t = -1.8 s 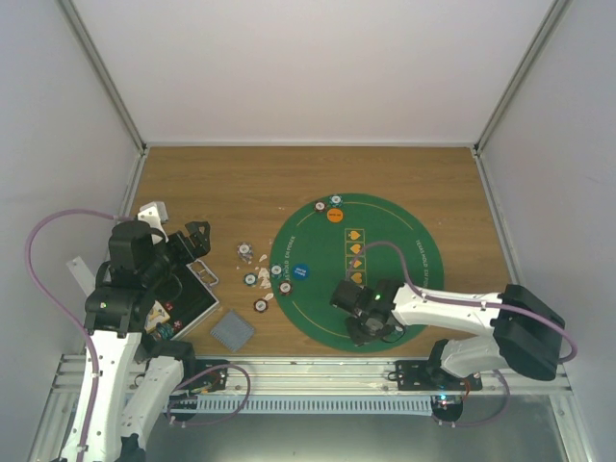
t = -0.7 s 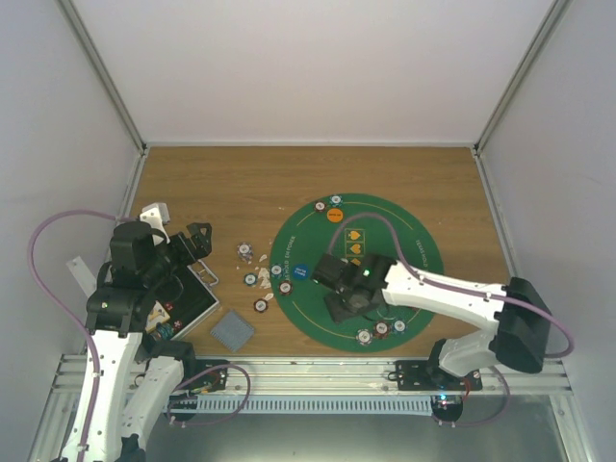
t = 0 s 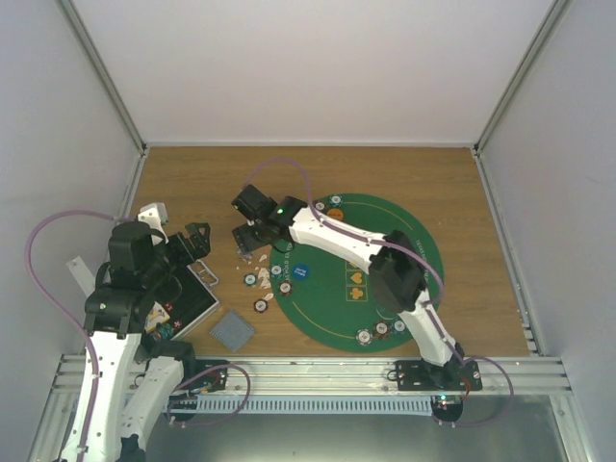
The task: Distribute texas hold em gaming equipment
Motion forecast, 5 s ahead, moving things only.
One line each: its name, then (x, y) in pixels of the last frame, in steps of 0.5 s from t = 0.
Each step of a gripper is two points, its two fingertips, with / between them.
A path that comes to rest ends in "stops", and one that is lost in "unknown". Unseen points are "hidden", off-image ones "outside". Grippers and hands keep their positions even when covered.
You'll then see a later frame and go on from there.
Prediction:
purple and white poker chip stack: (244, 249) hidden hidden hidden hidden hidden hidden hidden hidden (280, 251) (280, 251)
robot's right gripper: (240, 243)/(265, 232) (233, 247)/(256, 234) (237, 254)/(256, 242) (236, 256)/(252, 246) (237, 254)/(249, 246) (237, 253)/(248, 245) (253, 237)/(265, 231) (271, 249)/(283, 244) (274, 253)/(286, 248) (270, 253)/(288, 246) (241, 236)/(264, 225)

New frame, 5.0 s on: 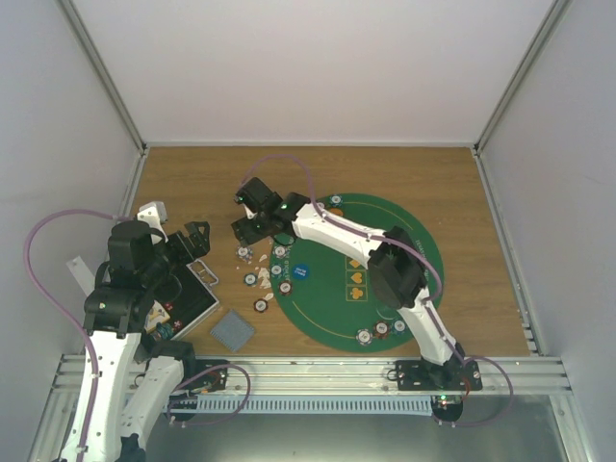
robot's right gripper: (237, 236)/(260, 224) (233, 257)/(256, 241) (234, 262)/(255, 246) (237, 261)/(255, 247) (239, 261)/(252, 250) (241, 260)/(251, 251) (240, 258)/(251, 250) (245, 244)/(256, 236) (311, 223)/(323, 219) (346, 206)/(358, 204) (350, 206)/(362, 204)

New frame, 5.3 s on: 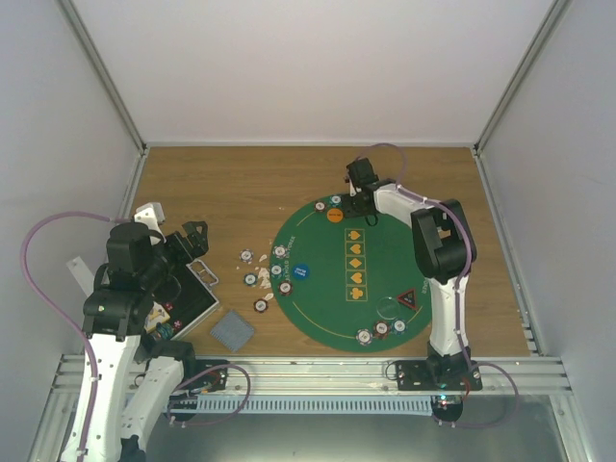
robot's left gripper: (171, 238)/(205, 223) (171, 238)/(205, 223) (171, 238)/(204, 223) (170, 238)/(204, 223) (171, 239)/(204, 224) (186, 263)/(217, 247) (181, 263)/(213, 245) (159, 262)/(192, 240) (156, 269)/(190, 247) (156, 271)/(189, 248) (159, 274)/(192, 250)
robot's right gripper: (347, 209)/(359, 207) (343, 207)/(355, 205) (343, 207)/(356, 205) (344, 208)/(360, 205) (339, 205)/(364, 198) (292, 243)/(320, 230) (238, 311)/(263, 285) (224, 334)/(246, 305) (219, 343)/(241, 314) (222, 347)/(244, 318) (224, 349)/(245, 318)

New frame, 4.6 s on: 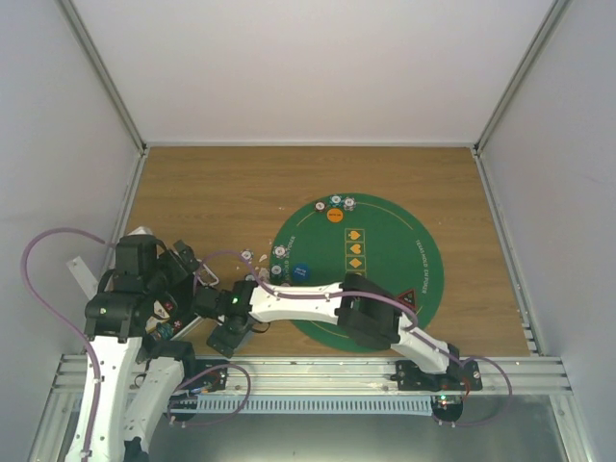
blue-backed deck of cards: (233, 330) (233, 330) (233, 330) (234, 330) (249, 327) (263, 314) (275, 294) (269, 293) (264, 292) (263, 291) (261, 282)
robot's left gripper: (157, 271)/(190, 249) (160, 274)/(192, 251) (161, 274)/(192, 250) (160, 274)/(191, 249) (159, 274)/(189, 249) (197, 277)/(221, 262) (245, 297)/(254, 286) (251, 297)/(258, 288) (257, 298)/(262, 291) (259, 295)/(261, 293) (257, 287)/(259, 285)
robot's right gripper: (222, 349)/(243, 319) (226, 346)/(245, 317) (228, 345)/(246, 315) (231, 342)/(243, 321) (239, 340)/(249, 320) (273, 324)/(281, 304) (274, 307)/(283, 287) (265, 306)/(273, 285) (262, 307)/(269, 286) (262, 308)/(268, 286) (261, 271)/(284, 246)

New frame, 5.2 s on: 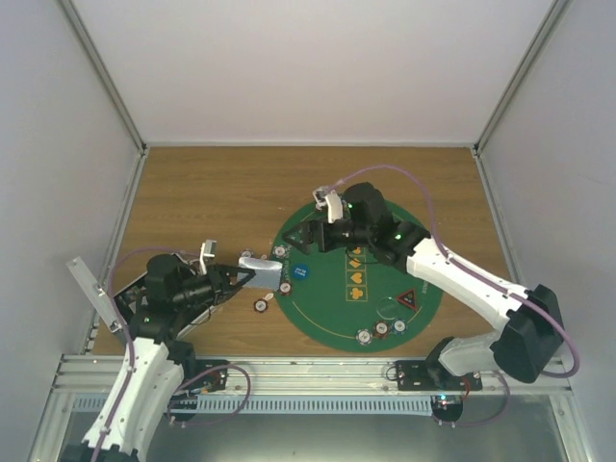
blue-backed deck of cards: (260, 273) (253, 265) (250, 259) (250, 256) (267, 251) (299, 266) (304, 281) (303, 283) (302, 286) stops
robot's left gripper: (252, 275)/(253, 273) (246, 267)/(245, 264) (243, 262)/(243, 259) (242, 259)/(241, 257) (241, 260)/(246, 244) (262, 242)/(283, 258) (300, 262)/(314, 297) (299, 268)/(313, 305) (298, 273)/(309, 303) (300, 281)/(308, 304) (301, 284)/(307, 306)
robot's right gripper: (282, 239)/(305, 233) (272, 240)/(282, 245) (261, 249)/(269, 254) (257, 255)/(259, 256) (277, 245)/(279, 245) (309, 268)/(311, 269) (309, 277)/(310, 278) (309, 280)/(309, 280) (305, 283)/(306, 284) stops

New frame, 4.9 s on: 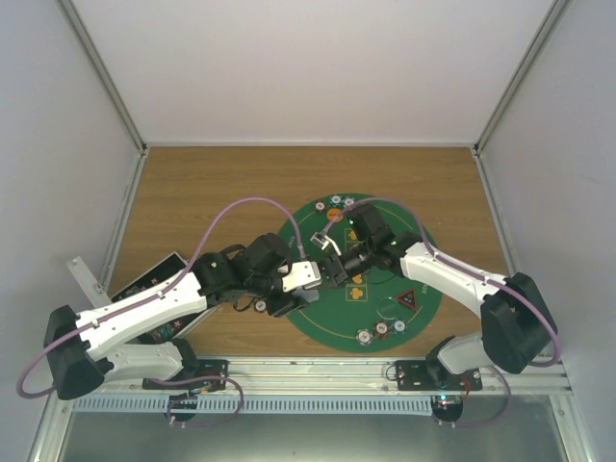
robot's right gripper: (303, 287)/(306, 288) (303, 292)/(303, 292) (303, 293)/(304, 293) (304, 295)/(305, 295) (304, 294)/(305, 294) (303, 294)/(307, 295) (306, 295)/(312, 295) (313, 292)/(318, 293) (316, 289)/(318, 289) (314, 287)/(318, 288) (319, 288)/(319, 288)

